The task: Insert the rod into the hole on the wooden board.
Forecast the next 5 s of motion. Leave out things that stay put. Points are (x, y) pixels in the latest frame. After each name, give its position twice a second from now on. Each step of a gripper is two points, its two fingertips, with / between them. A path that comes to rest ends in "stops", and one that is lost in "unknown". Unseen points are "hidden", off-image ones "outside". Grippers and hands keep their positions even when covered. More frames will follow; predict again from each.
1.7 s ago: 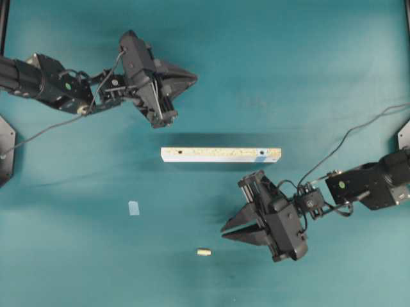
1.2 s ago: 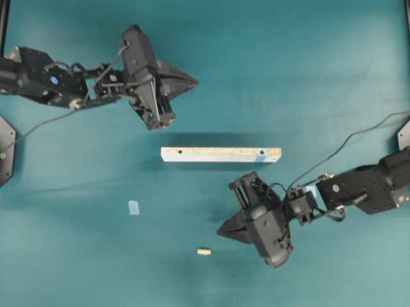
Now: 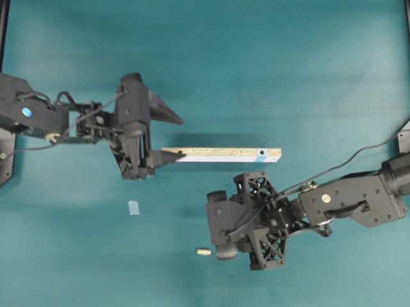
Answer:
robot's left gripper: (178, 117)/(182, 158) (189, 131)/(192, 171) (191, 133)/(194, 173) (191, 133)/(194, 173) (191, 133)/(194, 173) (191, 133)/(194, 173) (191, 136)/(194, 176) stops
robot's right gripper: (224, 243)/(222, 218) (220, 246)/(220, 222) (199, 257)/(199, 233) (193, 268)/(194, 243) (189, 268)/(190, 244) (188, 268)/(189, 244) (188, 267)/(189, 243) (188, 263)/(189, 246) (186, 260)/(186, 246) (185, 255)/(186, 241) (187, 258)/(188, 245)

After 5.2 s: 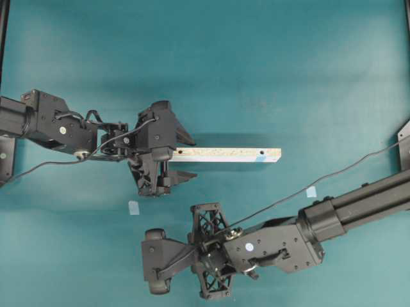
short wooden rod: hidden hidden hidden hidden hidden hidden (263, 158) (267, 154) (266, 151) (266, 145) (263, 145)
robot's left gripper: (191, 139)/(193, 179) (191, 139)/(193, 179) (191, 139)/(193, 179) (190, 140)/(192, 178) (195, 139)/(197, 175) (202, 143)/(203, 166) (202, 144)/(203, 166) (202, 147)/(202, 163) stops
robot's right gripper: (187, 254)/(187, 250) (186, 254)/(186, 249) (168, 249)/(169, 244) (170, 229)/(169, 224) (194, 203)/(194, 197) (222, 186)/(222, 181) (255, 161)/(256, 157) (259, 156)/(259, 152) (265, 152)/(264, 148) (270, 137)/(269, 133) (258, 152)/(257, 148)

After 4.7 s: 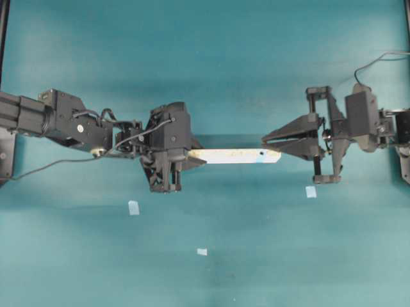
short wooden rod: (266, 142) (261, 147) (256, 153) (254, 148) (258, 150) (257, 150) (256, 150) (258, 151) stops
robot's right gripper: (266, 146)/(266, 142) (257, 152)/(257, 148) (255, 156)/(254, 152) (255, 151)/(255, 147) (258, 152)/(258, 148) (258, 152)/(257, 148) (257, 153)/(257, 149) (260, 153)/(260, 149) (266, 158)/(265, 154) (264, 161)/(264, 157) (265, 161)/(265, 157)

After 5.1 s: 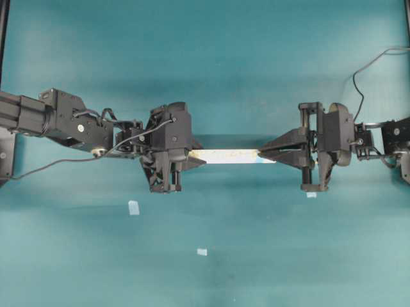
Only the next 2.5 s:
robot's left gripper: (201, 150)/(201, 163) (200, 150)/(201, 163) (200, 149)/(201, 164) (197, 140)/(198, 177) (192, 134)/(193, 174) (172, 129)/(172, 171)
robot's right gripper: (266, 161)/(266, 157) (266, 172)/(265, 145) (272, 169)/(269, 134) (280, 166)/(278, 130) (293, 165)/(290, 128) (298, 165)/(296, 129)

